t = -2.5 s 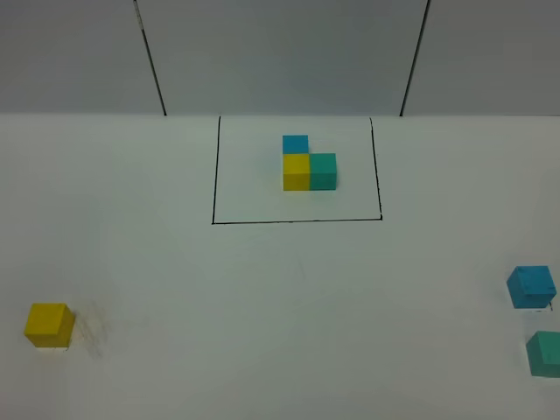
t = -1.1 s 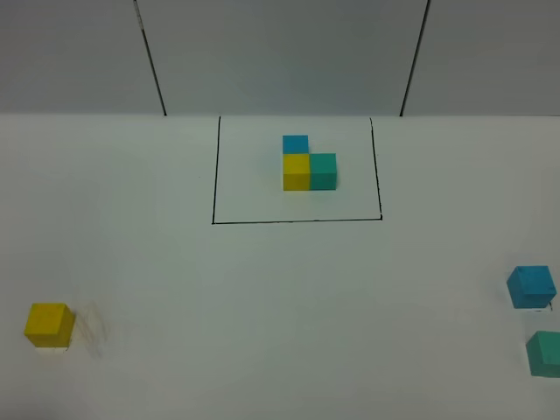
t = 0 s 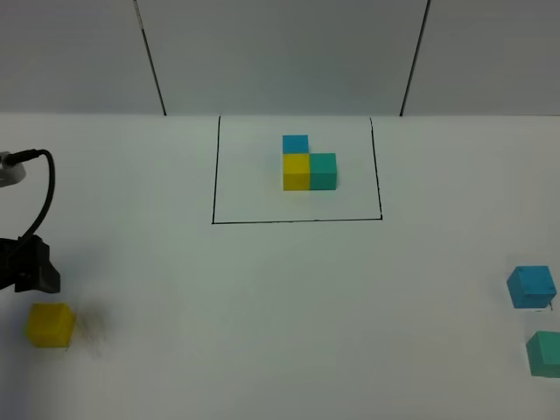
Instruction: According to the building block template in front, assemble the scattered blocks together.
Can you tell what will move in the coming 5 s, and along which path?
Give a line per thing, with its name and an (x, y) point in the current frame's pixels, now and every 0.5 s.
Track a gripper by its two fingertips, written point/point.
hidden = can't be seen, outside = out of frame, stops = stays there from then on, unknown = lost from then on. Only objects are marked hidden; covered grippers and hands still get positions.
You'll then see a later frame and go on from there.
yellow cube: (50, 325) (50, 325) (50, 325) (47, 326) (138, 294) (235, 288) (289, 299) (302, 302) stops
left gripper: (53, 291)/(0, 304) (68, 305)/(0, 320) (76, 321)/(10, 336) (64, 326)/(19, 334) (143, 305)/(124, 286) (234, 305)/(229, 277) (287, 315)/(286, 286) (301, 318)/(301, 289) (279, 303)/(285, 260) (200, 202)/(220, 182) outside

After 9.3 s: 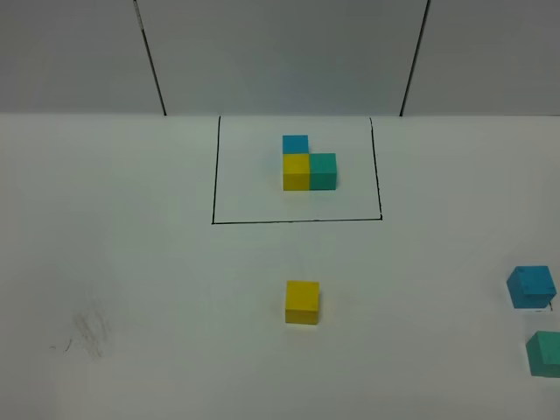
green cube: (549, 354) (549, 354) (549, 354) (549, 354) (549, 354) (543, 351) (525, 343) (507, 335) (468, 322) (410, 305) (360, 292)
right gripper: outside outside outside outside outside (520, 356)/(551, 347) (515, 353)/(527, 333) (510, 350)/(502, 319) (473, 339)/(461, 305) (413, 323)/(406, 290) (359, 309)/(358, 278)

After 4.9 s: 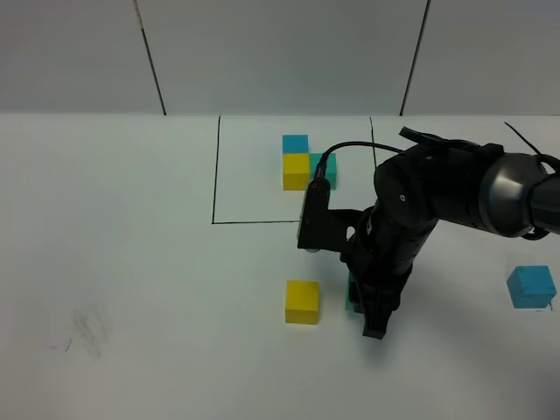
green cube: (362, 291) (348, 295) (342, 291) (337, 292) (335, 296) (334, 300) stops
right gripper: (361, 309)/(361, 277) (348, 312)/(347, 280) (341, 307)/(340, 276) (337, 309)/(336, 277) (335, 313)/(335, 281) (334, 318)/(333, 286) (334, 320)/(333, 288) (334, 322)/(333, 290) (334, 324)/(333, 289) (382, 300)/(375, 262) (444, 268)/(431, 228)

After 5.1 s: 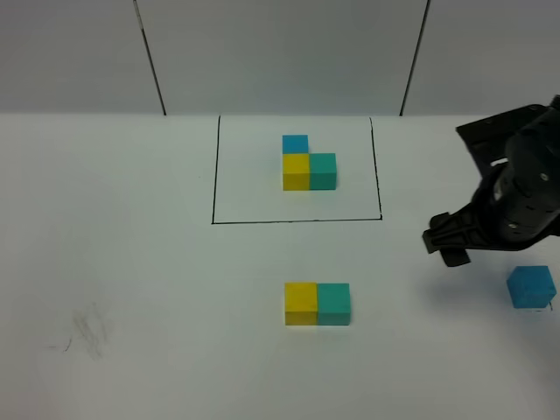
blue cube: (531, 287) (531, 287) (531, 287) (531, 287) (531, 287) (528, 286) (515, 256) (386, 223) (306, 227) (305, 243) (302, 254)
right gripper: (454, 263)/(440, 222) (494, 267)/(484, 227) (505, 280)/(531, 254) (497, 292)/(558, 285) (501, 294)/(558, 287) (511, 293)/(549, 288) (497, 262)/(537, 259) (366, 228)/(407, 226) (287, 232)/(326, 231) (286, 247)/(324, 247) (283, 259)/(321, 258)

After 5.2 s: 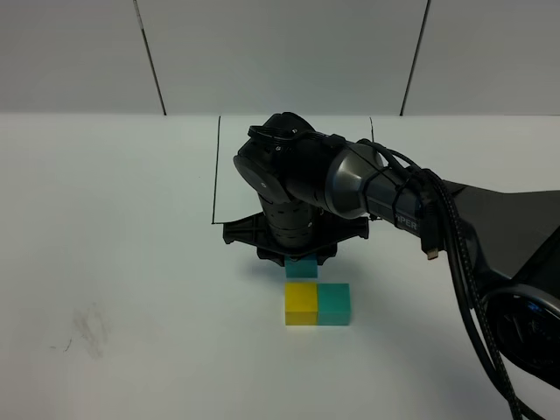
blue cube: (301, 258) (303, 268) (299, 270) (299, 272) (302, 277) stops
right gripper: (283, 263)/(320, 262) (284, 272)/(321, 272) (281, 274)/(318, 274) (281, 277)/(319, 278) (284, 282)/(321, 284) (284, 283)/(321, 286) (284, 283)/(321, 286) (284, 283)/(321, 286) (284, 283)/(321, 287) (282, 284)/(321, 287) (275, 285)/(320, 287)

